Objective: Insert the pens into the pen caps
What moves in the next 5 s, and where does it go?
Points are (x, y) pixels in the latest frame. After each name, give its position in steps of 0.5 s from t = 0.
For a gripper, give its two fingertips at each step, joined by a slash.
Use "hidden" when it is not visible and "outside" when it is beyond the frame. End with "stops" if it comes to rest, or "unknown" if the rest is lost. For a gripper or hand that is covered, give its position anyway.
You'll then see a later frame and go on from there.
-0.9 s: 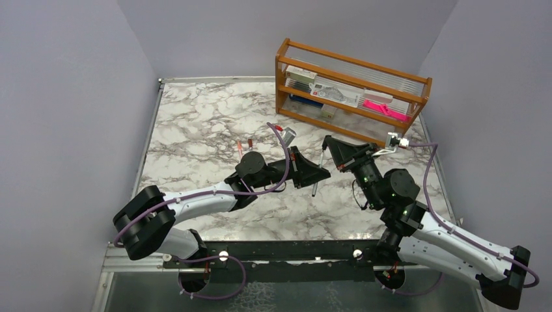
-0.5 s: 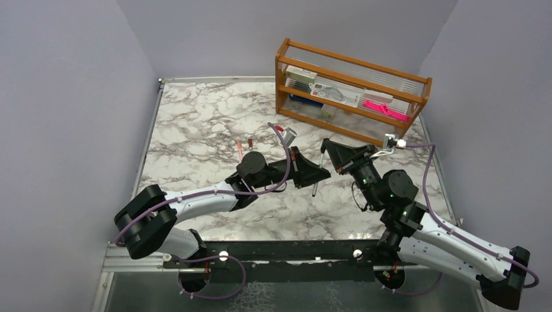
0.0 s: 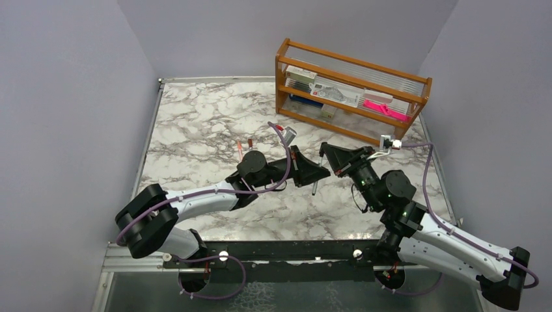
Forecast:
white pen: (318, 172) (319, 167) (322, 162) (323, 161) (323, 162) (307, 159) (270, 151) (265, 156) stops
black pen cap: (323, 149) (324, 147) (329, 142) (329, 142) (329, 143) (310, 141) hidden hidden hidden hidden hidden
robot's left gripper: (330, 171)/(330, 171) (330, 164)/(331, 164) (334, 158)/(335, 158) (334, 158)/(334, 158) (334, 159)/(335, 159) (318, 157)/(319, 157) (274, 147)/(275, 147) (266, 154)/(267, 154) (260, 153)/(264, 152) (259, 141)/(265, 140) (260, 130)/(267, 129)
robot's right gripper: (324, 144)/(325, 144) (323, 144)/(324, 144) (327, 140)/(328, 140) (326, 141)/(327, 142) (327, 143)/(328, 143) (341, 149)/(347, 146) (351, 158)/(353, 157) (350, 167)/(351, 167) (350, 171)/(350, 171) (330, 178)/(340, 178) (317, 174)/(335, 170)

